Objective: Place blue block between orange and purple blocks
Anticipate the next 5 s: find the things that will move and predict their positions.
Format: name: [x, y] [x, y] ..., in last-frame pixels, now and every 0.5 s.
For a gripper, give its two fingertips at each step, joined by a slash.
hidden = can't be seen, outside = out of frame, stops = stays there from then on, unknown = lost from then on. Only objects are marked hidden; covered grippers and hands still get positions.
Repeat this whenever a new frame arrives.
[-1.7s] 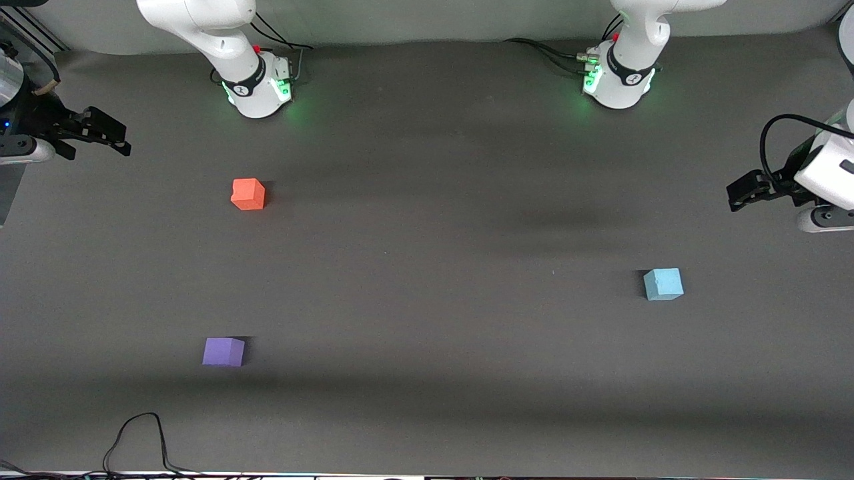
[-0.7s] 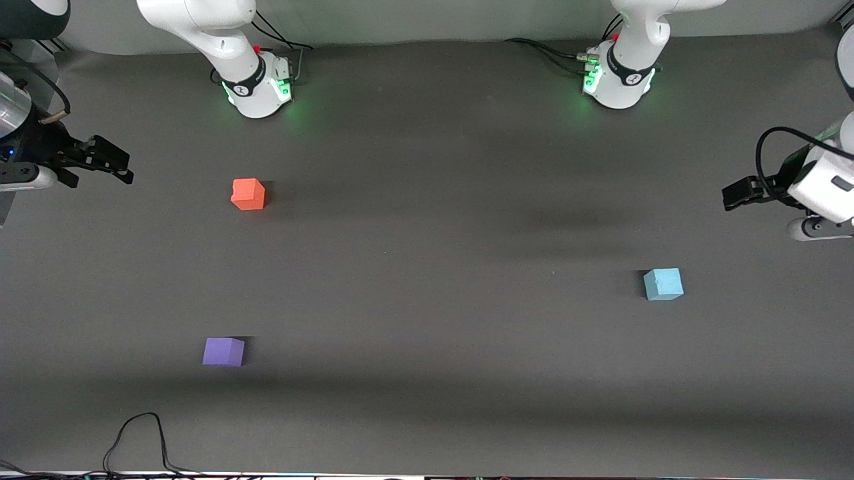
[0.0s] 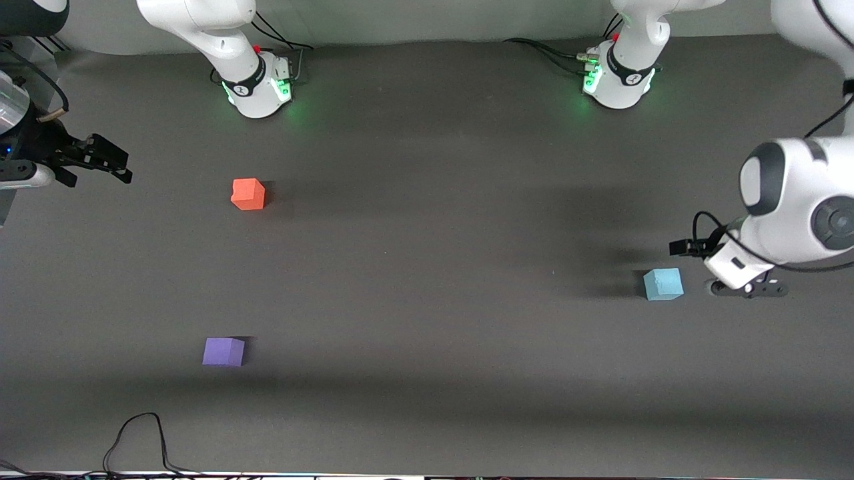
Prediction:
light blue block: [663, 284] [663, 284] [663, 284] [708, 234] [754, 183] [705, 173] hidden [426, 229] [413, 239] hidden [411, 241]
robot's left gripper: [675, 253]/[718, 253] [653, 276]/[689, 277] [645, 283]/[675, 283] [663, 275]/[684, 275] [735, 181]/[763, 181] [632, 176]/[661, 173] [449, 216]/[473, 210] [406, 234]/[427, 229] [397, 238]/[416, 234] [392, 255]/[427, 245] [505, 286]/[551, 274]
robot's right gripper: [78, 182]/[128, 179] [75, 165]/[127, 162] [76, 162]/[127, 158] [76, 161]/[127, 158] [77, 157]/[128, 154] [66, 148]/[118, 145] [61, 139]/[113, 137] [68, 145]/[118, 143] [74, 152]/[123, 150] [83, 158]/[131, 156] [137, 171]/[185, 166]

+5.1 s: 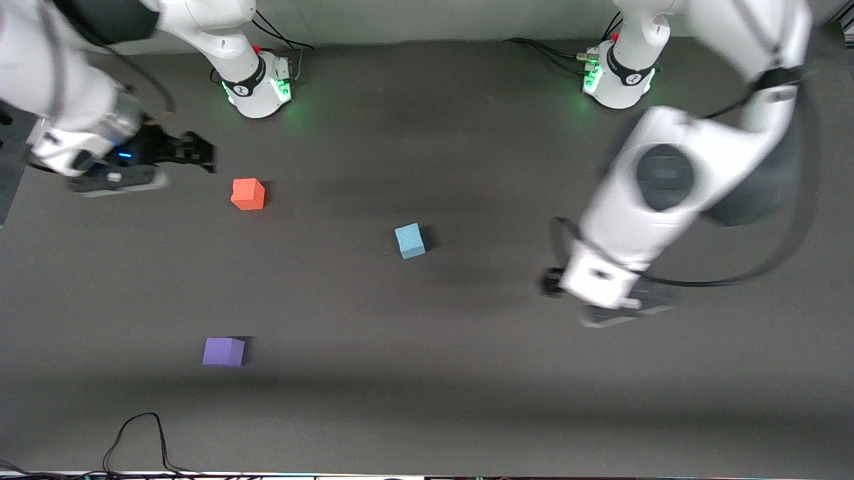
light blue block: [411, 241] [411, 241] [411, 241] [411, 241] [411, 241] [411, 241] [385, 251] [309, 255] [255, 254] [238, 256] [242, 261]
robot's left gripper: [559, 293]/[607, 280] [702, 257]/[756, 242] [722, 221]/[782, 212] [713, 215]/[770, 209] [716, 212]/[773, 207] [717, 207]/[774, 202] [714, 207]/[772, 202] [711, 210]/[769, 206] stops
robot's right gripper: [168, 176]/[215, 169] [309, 195]/[351, 180] [377, 212]/[414, 199] [382, 236]/[417, 226] [392, 238]/[424, 229] [396, 240]/[417, 234] [377, 249]/[396, 246] [296, 248]/[318, 249] [238, 244]/[258, 246] [223, 250]/[242, 251] [230, 256]/[248, 257]

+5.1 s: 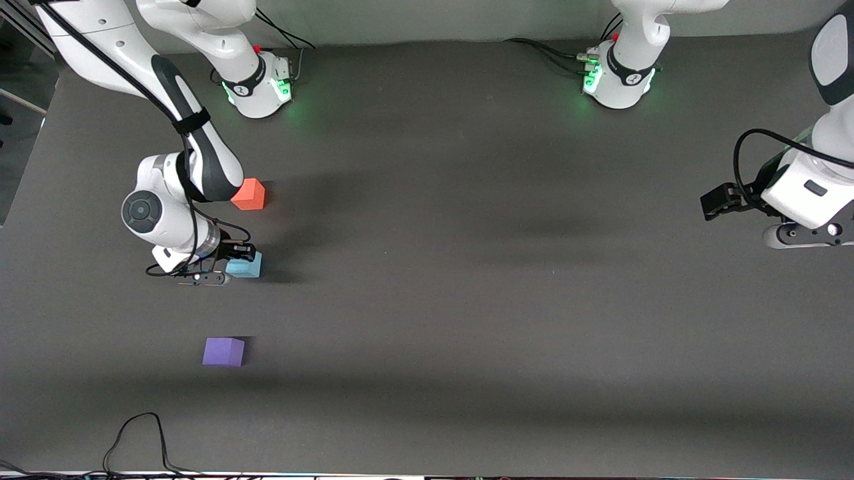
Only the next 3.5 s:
robot's right gripper: [231, 257]/[249, 258] [234, 261]/[251, 261] [233, 262]/[250, 262] [225, 263]/[245, 263] [210, 269]/[245, 269] [143, 238]/[184, 239] [96, 172]/[139, 173] [87, 145]/[135, 145]

